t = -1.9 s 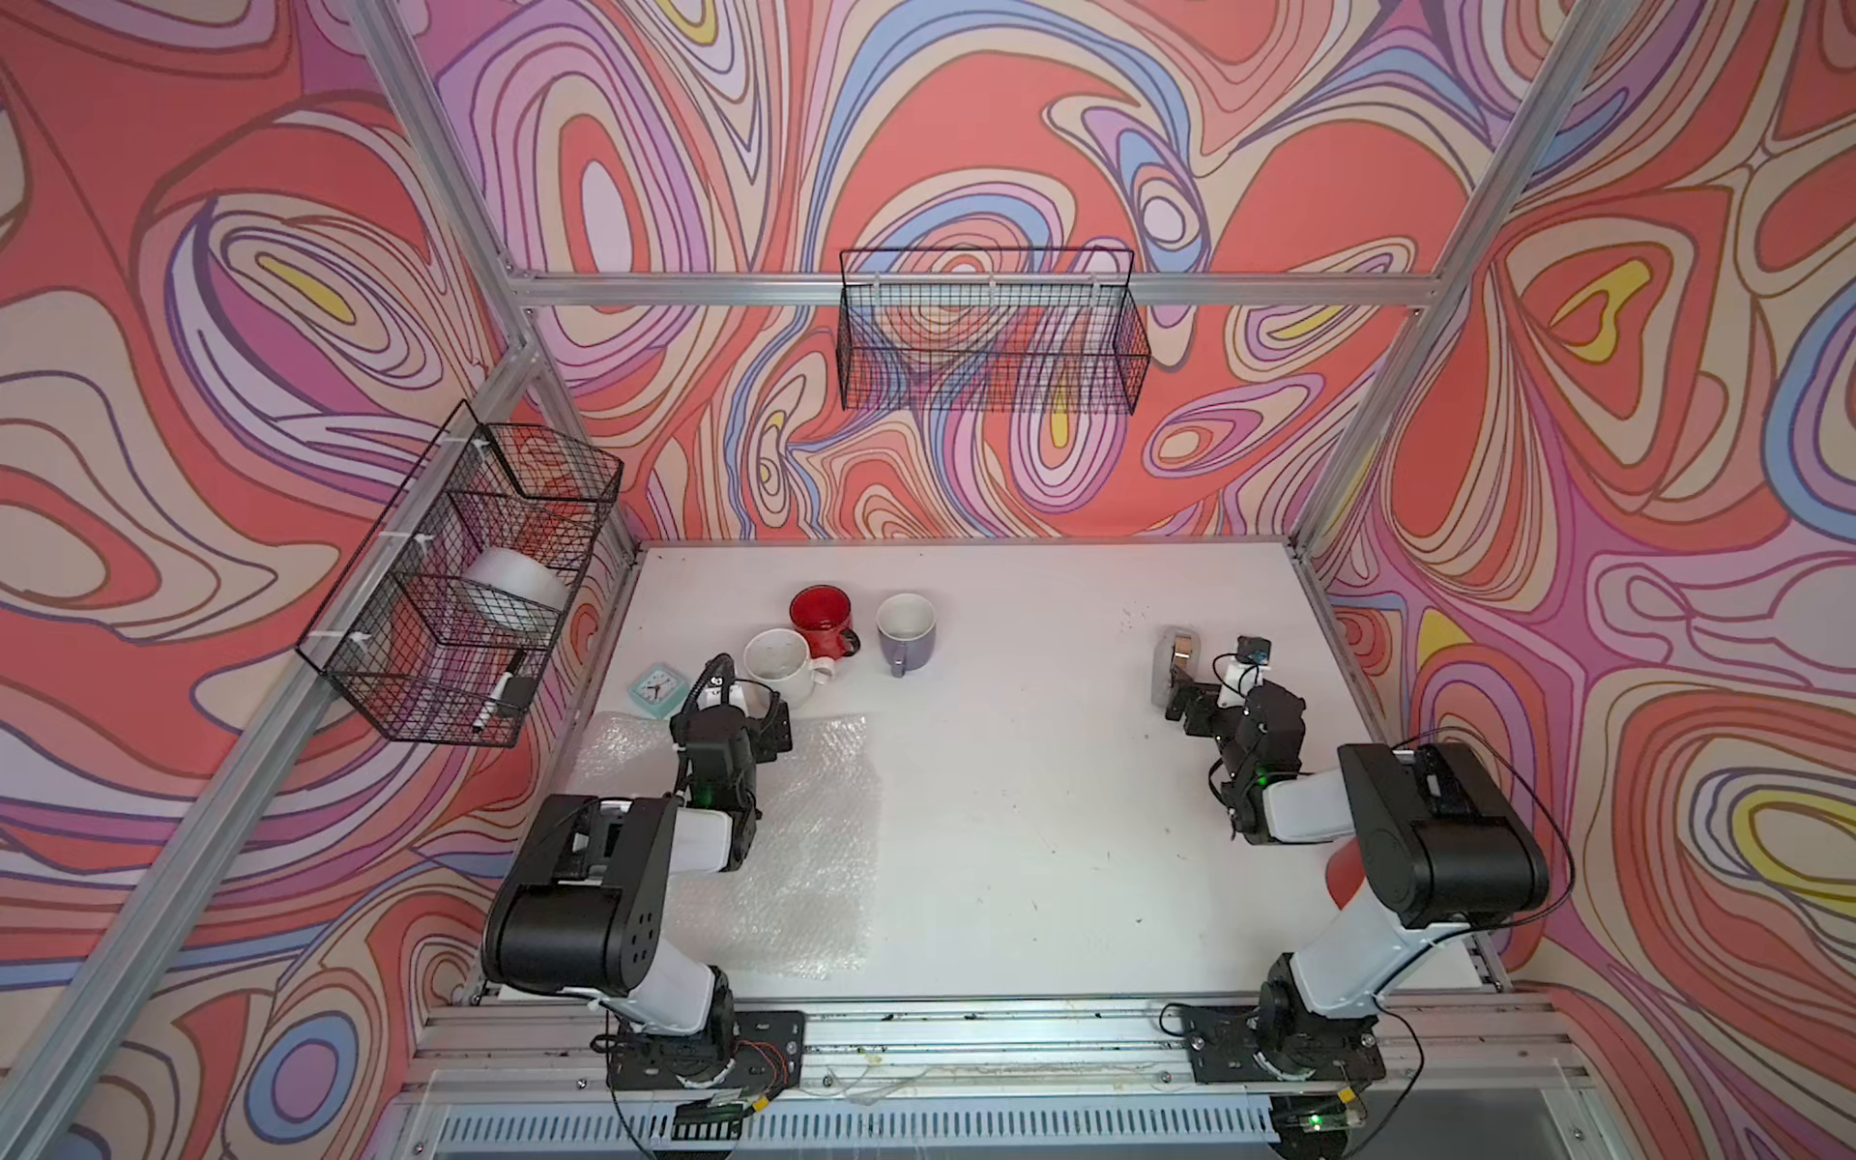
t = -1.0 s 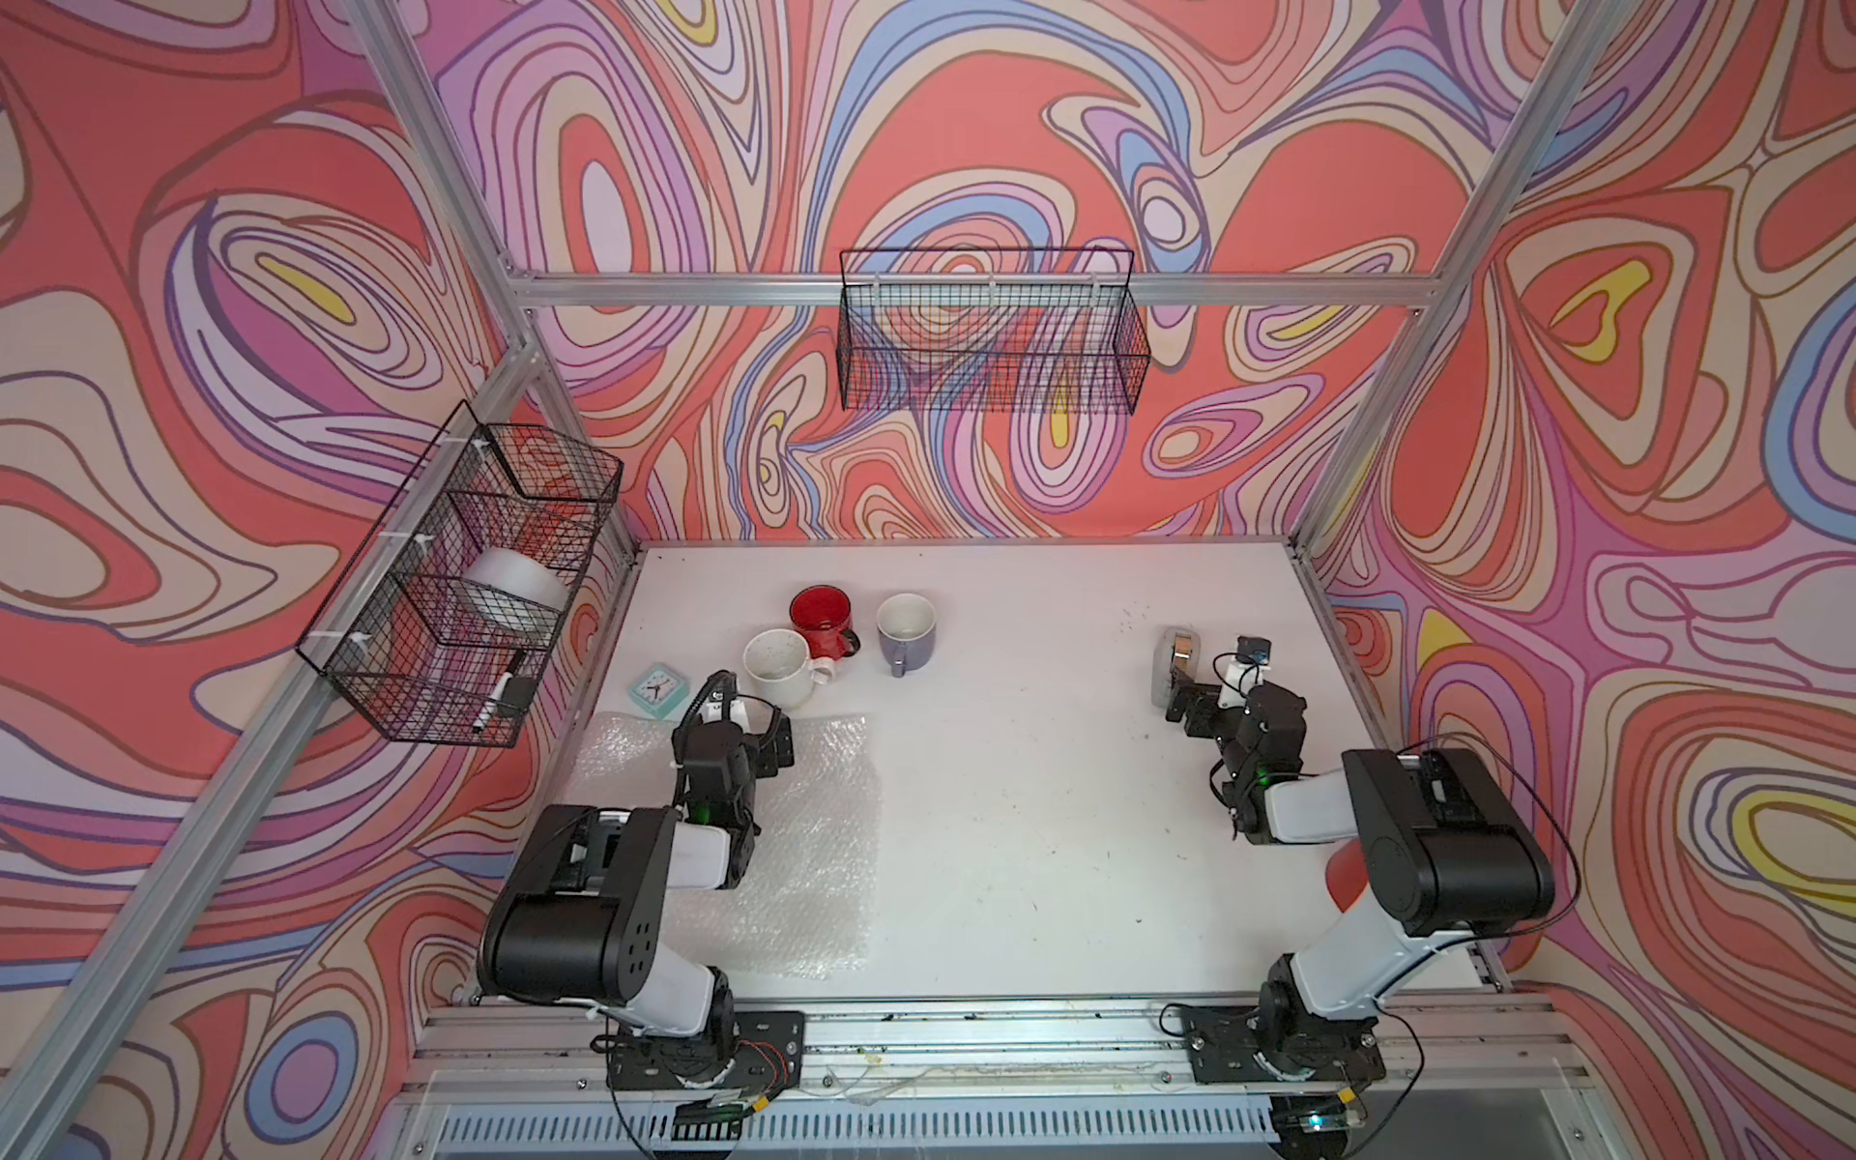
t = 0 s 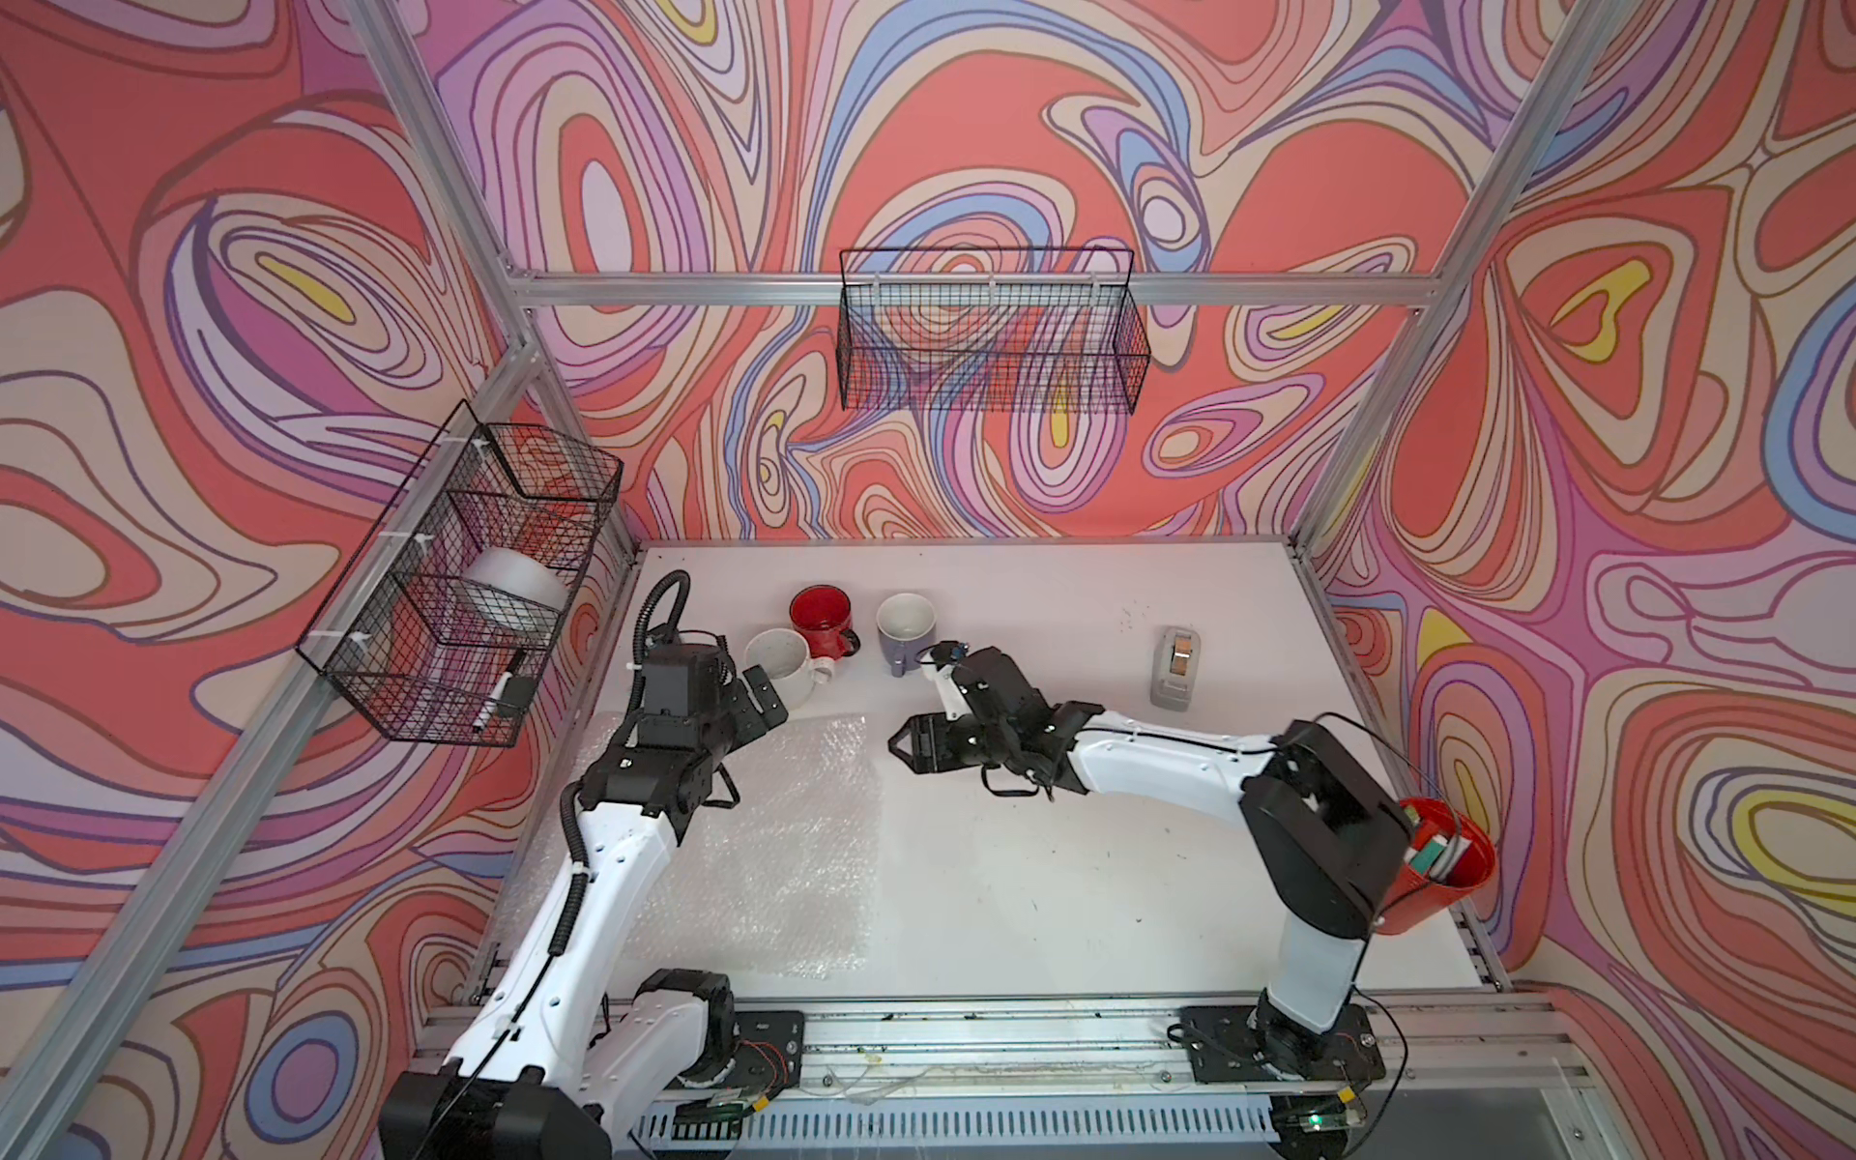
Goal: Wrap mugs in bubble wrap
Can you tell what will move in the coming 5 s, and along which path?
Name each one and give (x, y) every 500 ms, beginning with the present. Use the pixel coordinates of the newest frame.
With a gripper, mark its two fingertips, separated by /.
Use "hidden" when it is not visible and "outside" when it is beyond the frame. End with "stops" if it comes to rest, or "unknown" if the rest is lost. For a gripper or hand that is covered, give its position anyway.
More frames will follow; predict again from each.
clear bubble wrap sheet: (713, 838) (713, 838) (713, 838) (728, 848) (838, 830) (973, 805) (1024, 792) stops
robot's left gripper: (699, 722)/(768, 686) (714, 733)/(780, 698) (715, 736)/(782, 701) (696, 751)/(765, 711) (748, 741)/(805, 713) (800, 764)/(832, 750) (836, 782)/(855, 775) (827, 800)/(837, 795) (803, 800)/(811, 794) (805, 806)/(813, 800) (844, 835)/(859, 826)
robot's right gripper: (891, 744)/(928, 739) (847, 736)/(876, 730) (850, 732)/(851, 731) (841, 726)/(842, 725) (1083, 707)/(1084, 707) (1136, 707)/(1137, 707) (1116, 676)/(1128, 675) (933, 803)/(968, 773) (885, 919)/(915, 866) (897, 883)/(898, 882) (964, 765)/(965, 765)

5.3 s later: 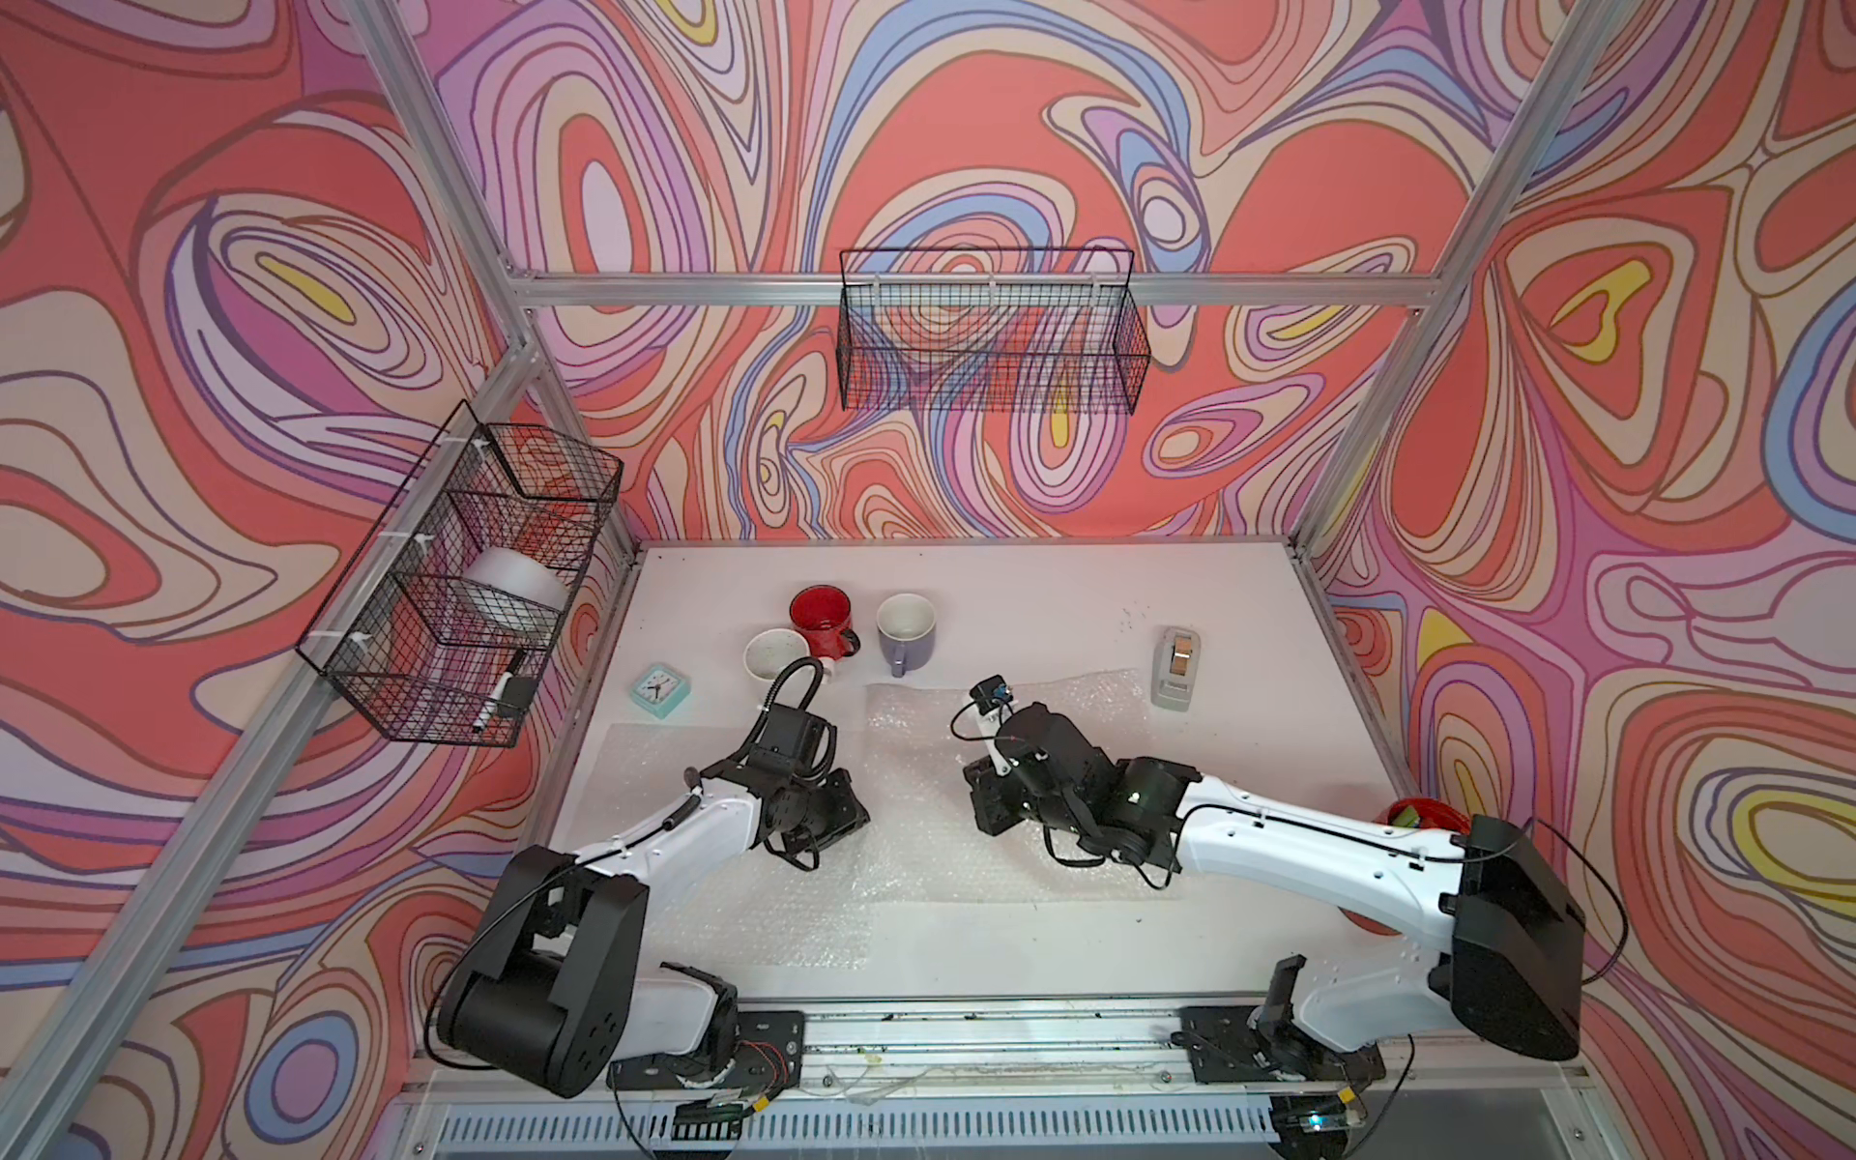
clear bubble wrap sheet: (1015, 786) (1009, 782) (981, 764) (985, 738) (1096, 629) (1174, 603) (1127, 671) (1080, 739) (1044, 772) (1019, 782) (1012, 792)
robot's left gripper: (852, 828)/(869, 818) (870, 813)/(870, 813) (739, 762)/(739, 762) (649, 801)/(650, 801) (621, 785)/(621, 785) (606, 770)/(606, 770) (584, 783)/(598, 779) (577, 784)/(641, 761) (683, 752)/(730, 730) (834, 731)/(859, 725) (815, 709)/(845, 700)
robot's right gripper: (966, 773)/(967, 773) (984, 758)/(985, 758) (1044, 704)/(1045, 703) (1070, 637)/(1071, 636) (1201, 499)/(1203, 499) (1191, 477)/(1193, 476) (1153, 504)/(1155, 504) (922, 734)/(923, 734) (883, 818)/(900, 808) (1026, 673)/(1045, 670) (982, 692)/(1005, 691)

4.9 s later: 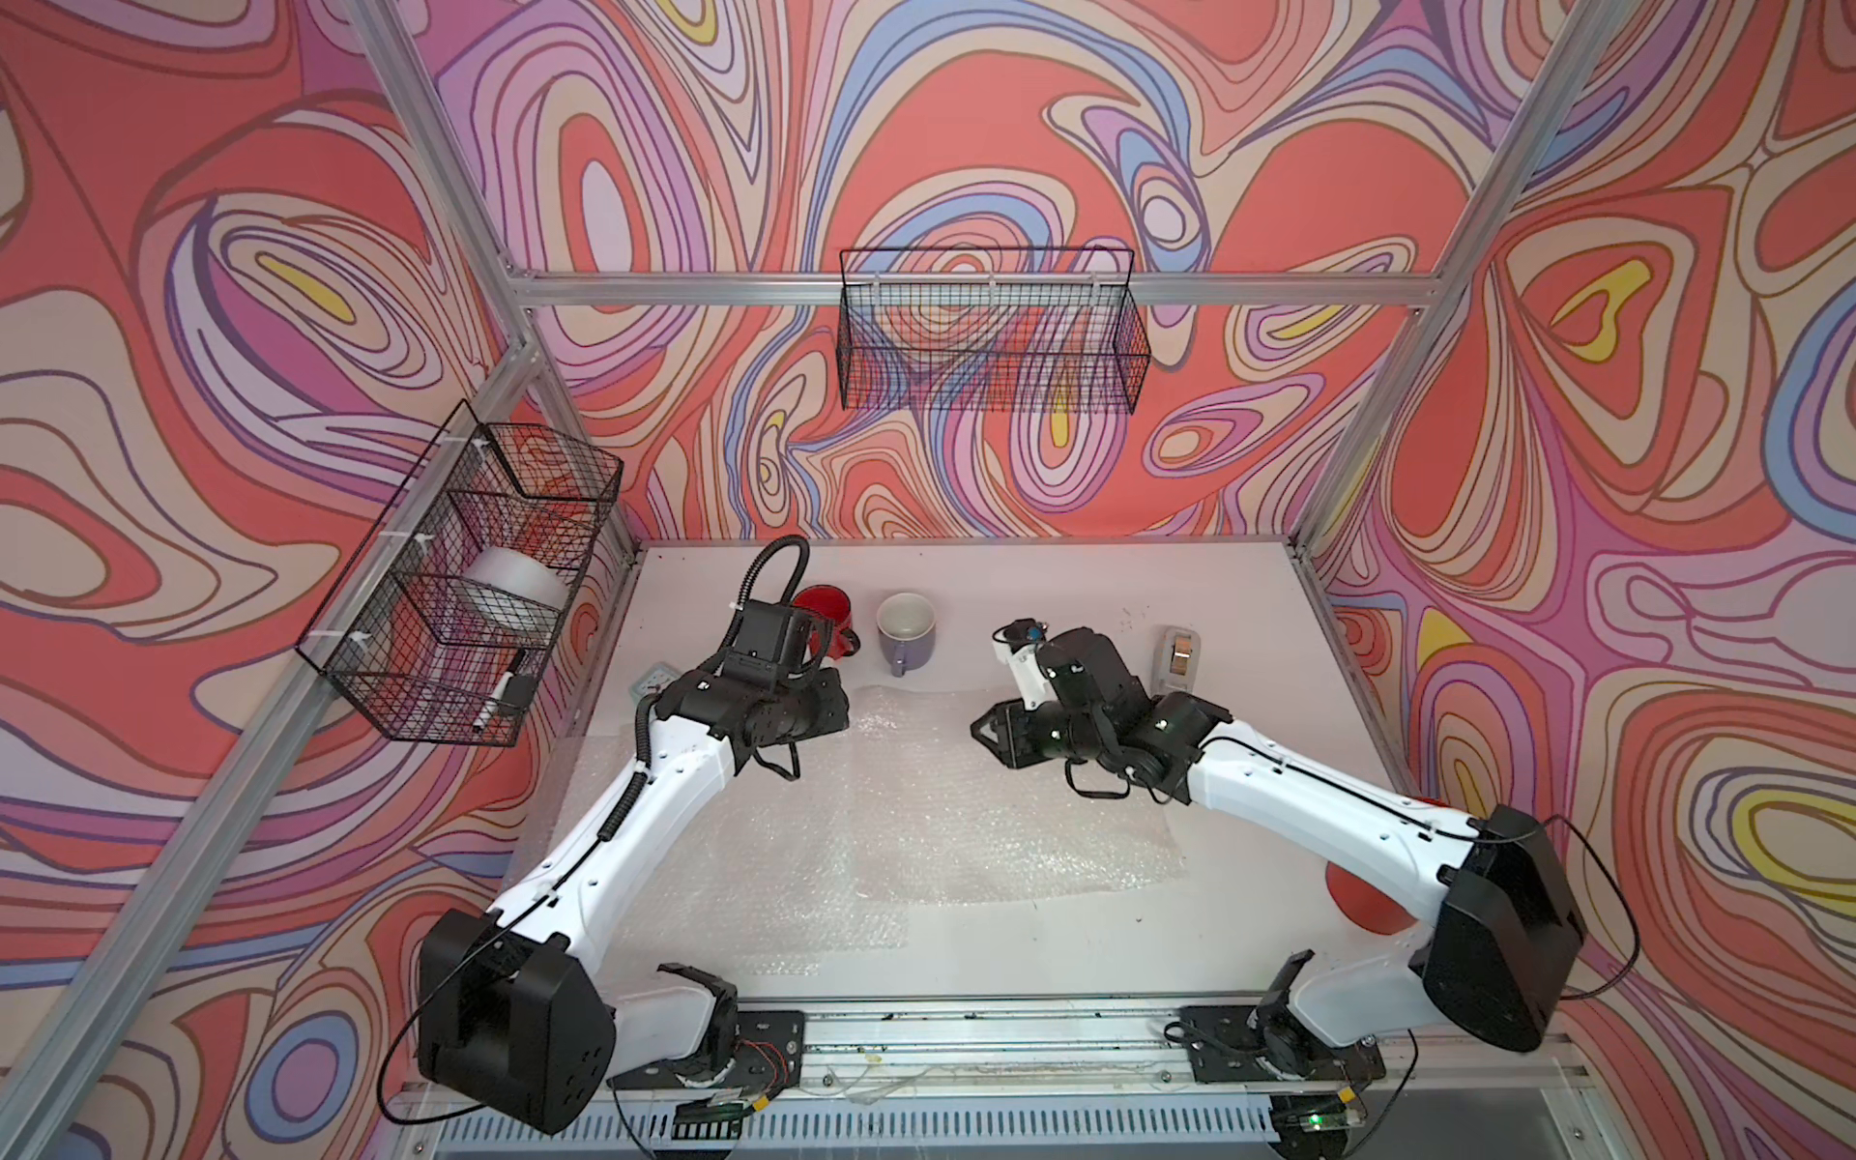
lavender mug: (905, 629) hidden hidden hidden (990, 641) (1003, 741) (1004, 779) stops
robot's left gripper: (818, 710)/(847, 702) (793, 710)/(827, 689) (794, 728)/(828, 705) (819, 737)/(855, 719) (898, 756)/(925, 744) (898, 768)/(922, 757) (898, 771)/(922, 760) (891, 763)/(928, 747) (992, 706)/(1051, 714) stops
robot's right gripper: (974, 727)/(992, 723) (892, 664)/(941, 665) (891, 661)/(927, 661) (929, 663)/(938, 662) (1001, 692)/(1012, 690) (1016, 779)/(1027, 777) (1012, 808)/(1023, 806) (984, 809)/(1037, 802) (1161, 821)/(1214, 852) (1154, 853)/(1190, 882) (1162, 853)/(1165, 855)

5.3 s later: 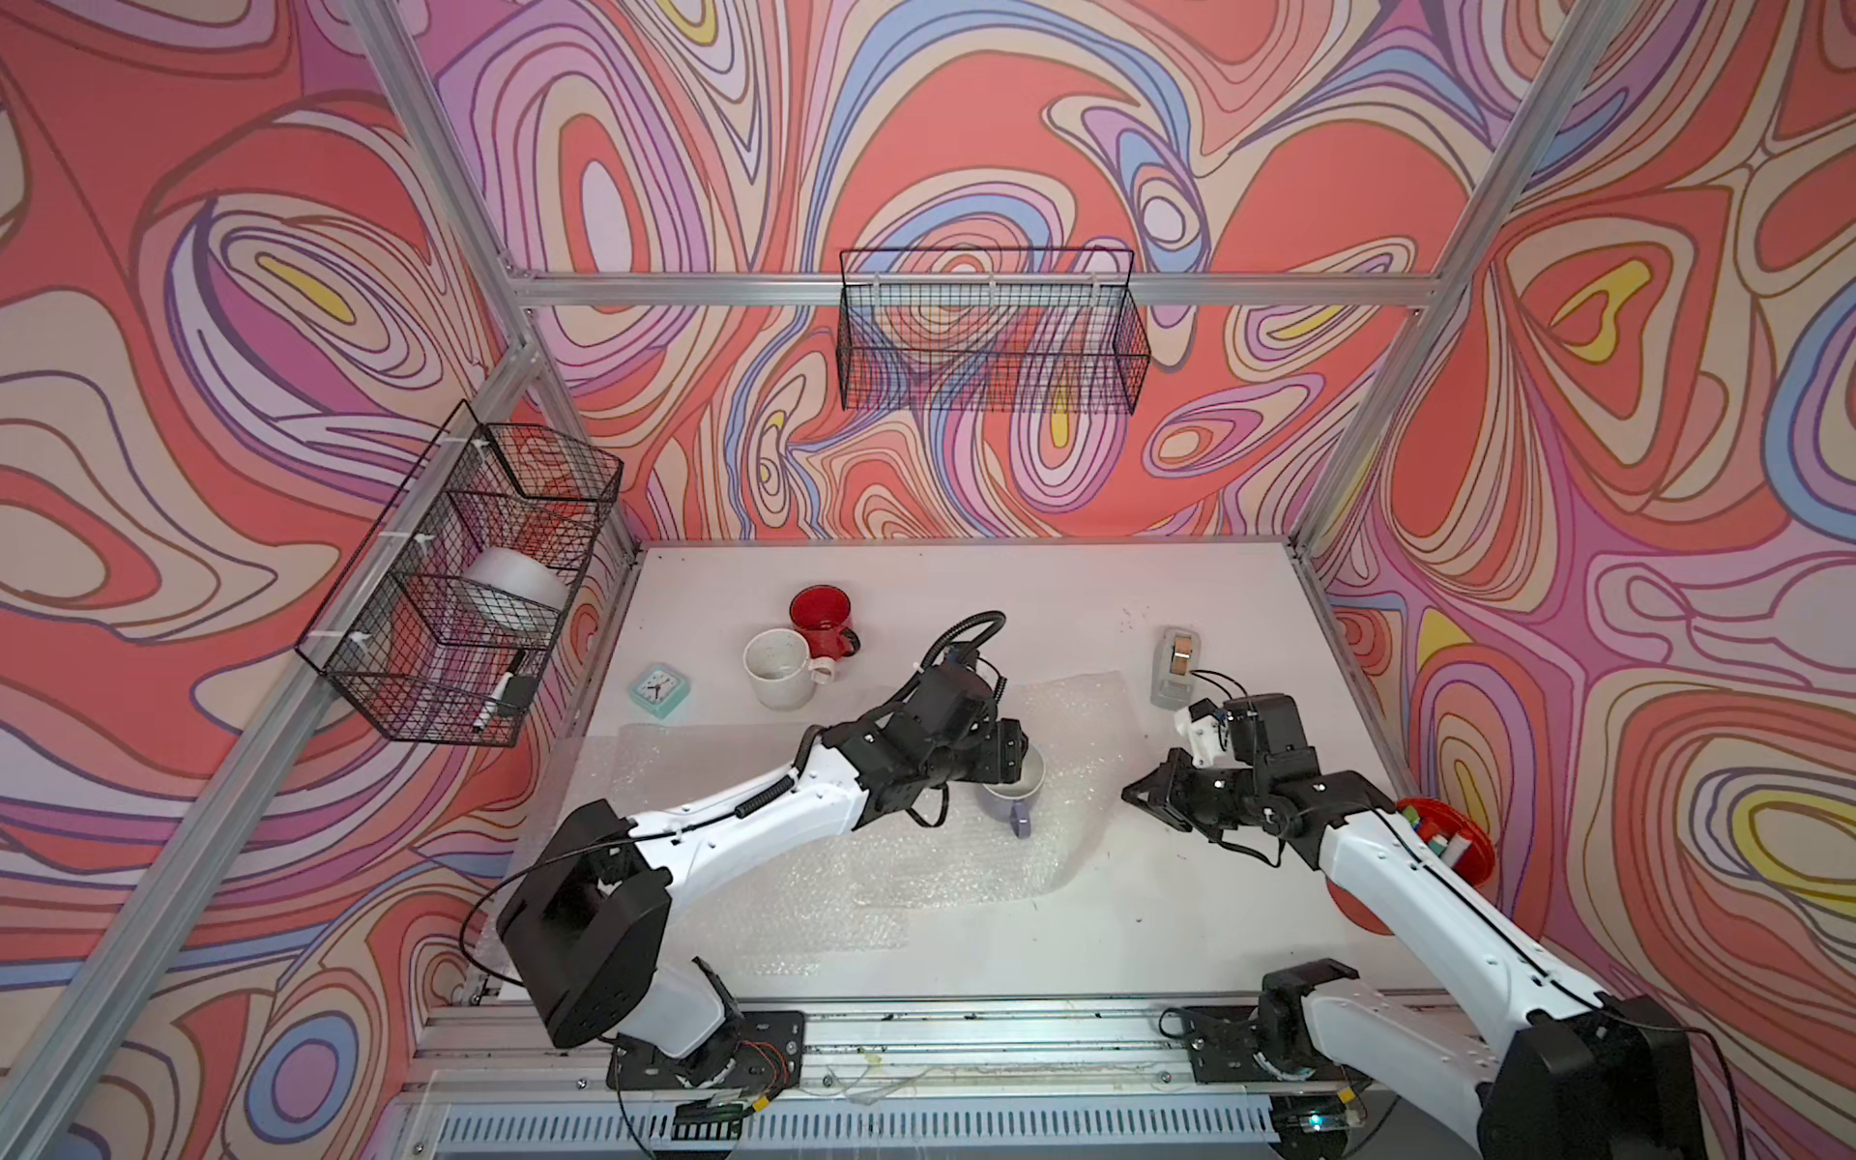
robot's left gripper: (973, 740)/(1026, 743) (941, 764)/(989, 763) (951, 777)/(997, 776) stops
robot's right gripper: (1122, 794)/(1123, 794) (1011, 740)/(1012, 741) (984, 750)/(985, 751) (982, 746)/(990, 750) (1035, 737)/(1087, 745) (1018, 755)/(1078, 761) (1009, 787)/(1070, 787) (1038, 689)/(1092, 705) (1036, 650)/(1092, 665) (1042, 654)/(1082, 661) (1060, 653)/(1065, 653)

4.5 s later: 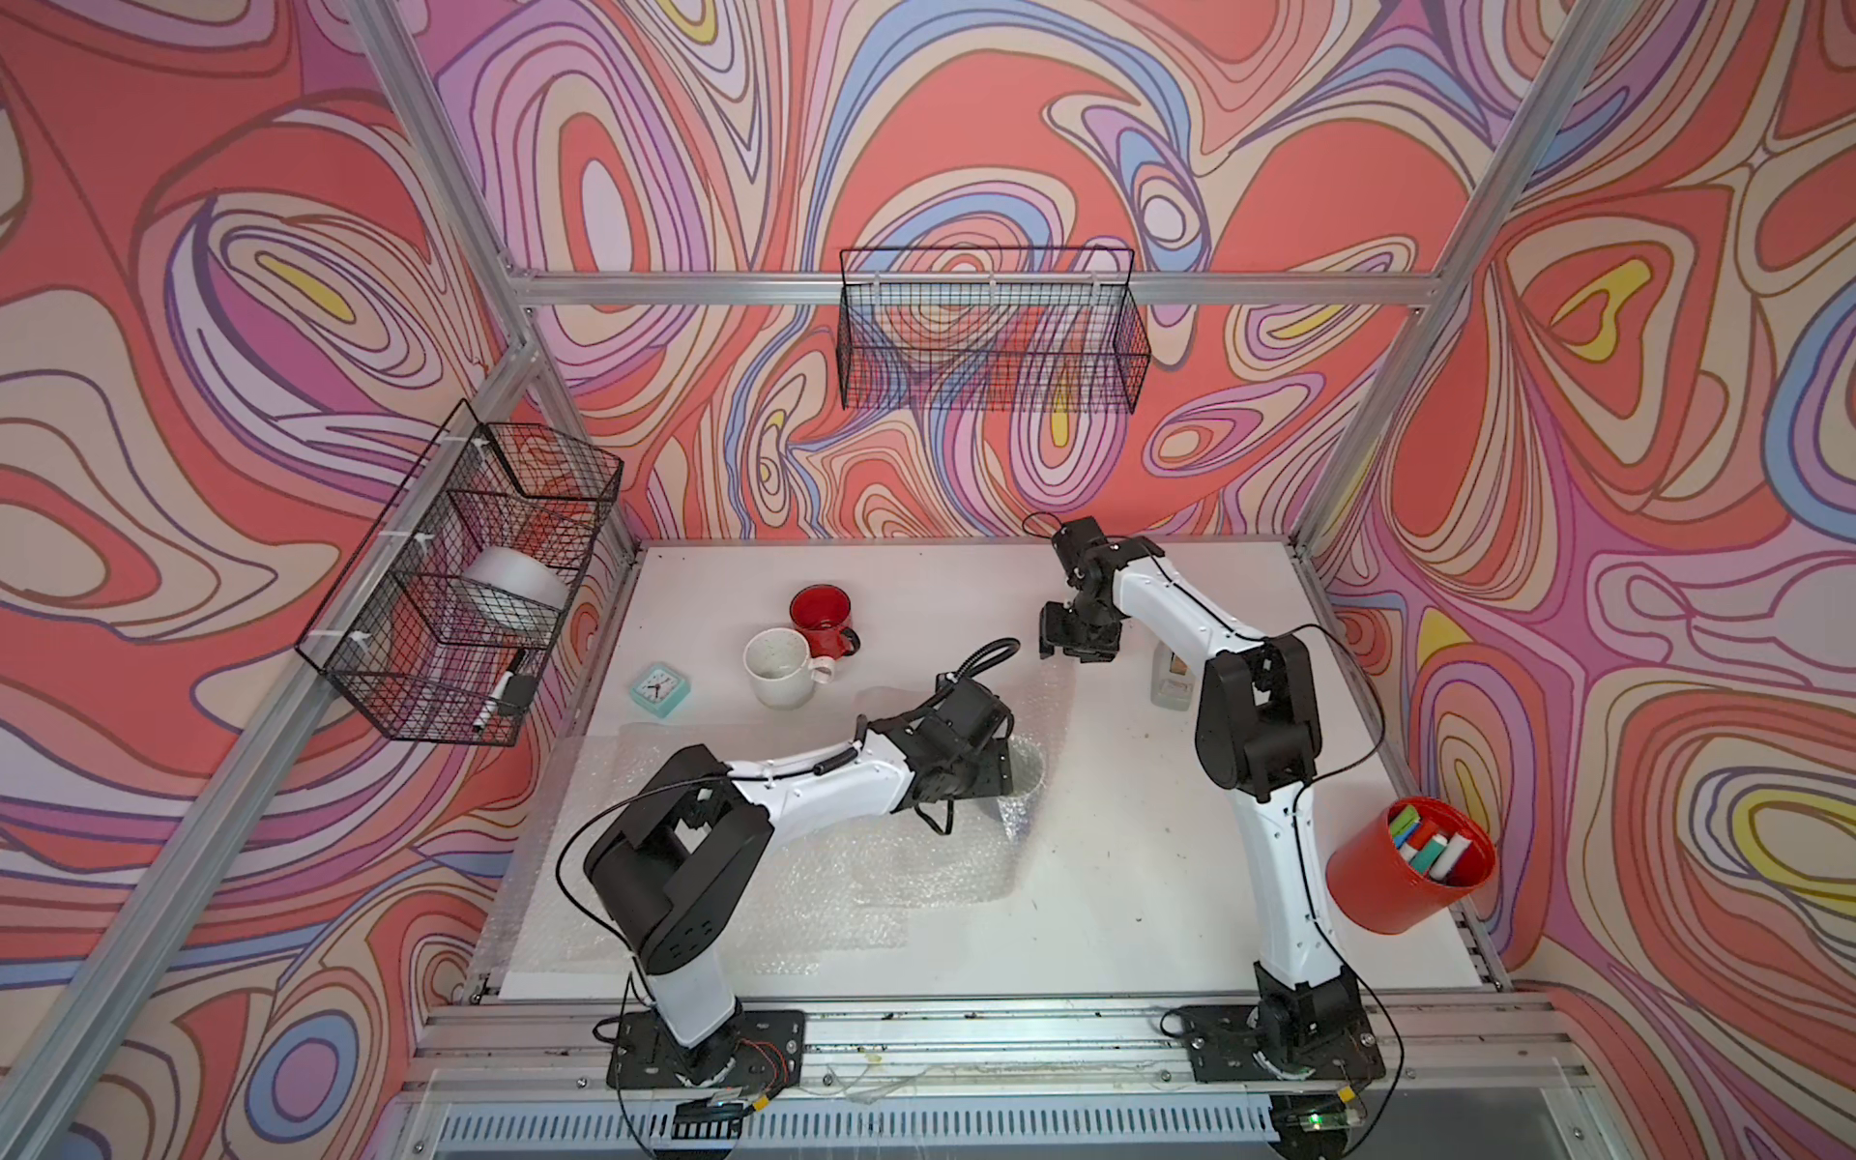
robot's right gripper: (1044, 654)/(1081, 660) (1061, 653)/(1065, 654) (1057, 640)/(1058, 640) (1024, 681)/(1025, 682) (1009, 745)/(1010, 745) (999, 775)/(1000, 775) (996, 774)/(997, 774) (994, 775)/(995, 775) (1007, 755)/(1027, 756) (1025, 746)/(1062, 745) (1018, 757)/(1049, 755)

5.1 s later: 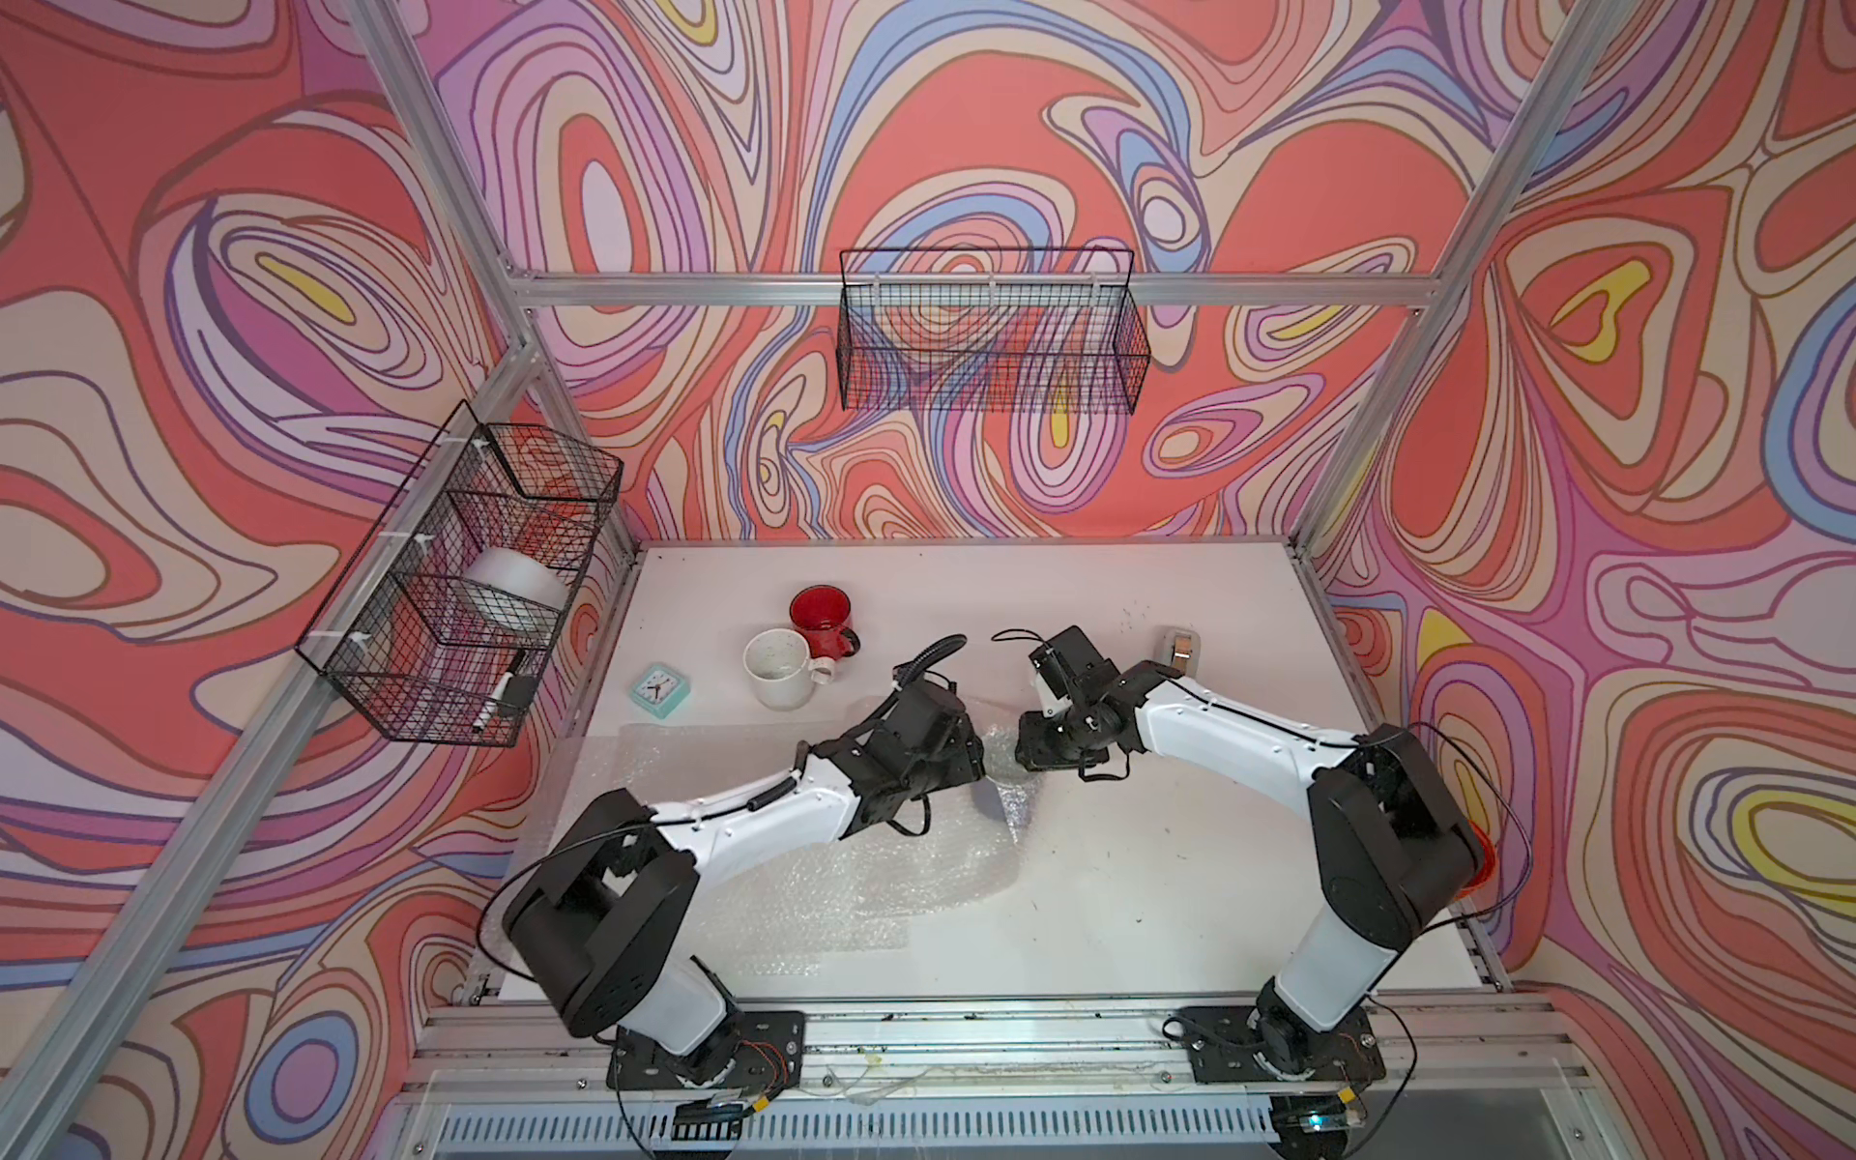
lavender mug: (1006, 774) (1027, 777) (1048, 780) (1050, 780) (1050, 780) (1047, 780) (1038, 777) (1027, 777) (1017, 780) stops
robot's left gripper: (939, 756)/(981, 745) (840, 749)/(886, 734) (888, 702)/(924, 695) (898, 699)/(929, 695) (909, 705)/(927, 703) (941, 695)/(941, 695) (982, 694)/(982, 694) (1032, 719)/(1032, 719) (1023, 760)/(1023, 760) stops
robot's right gripper: (1019, 757)/(1047, 756) (1053, 762)/(1064, 761) (1078, 770)/(1089, 769) (1078, 771)/(1088, 769) (1077, 771)/(1087, 770) (1072, 769)/(1081, 768) (1061, 766)/(1070, 765) (1049, 765)/(1058, 764) (1033, 755)/(1060, 756) (1016, 737)/(1061, 739) (1021, 745)/(1053, 746)

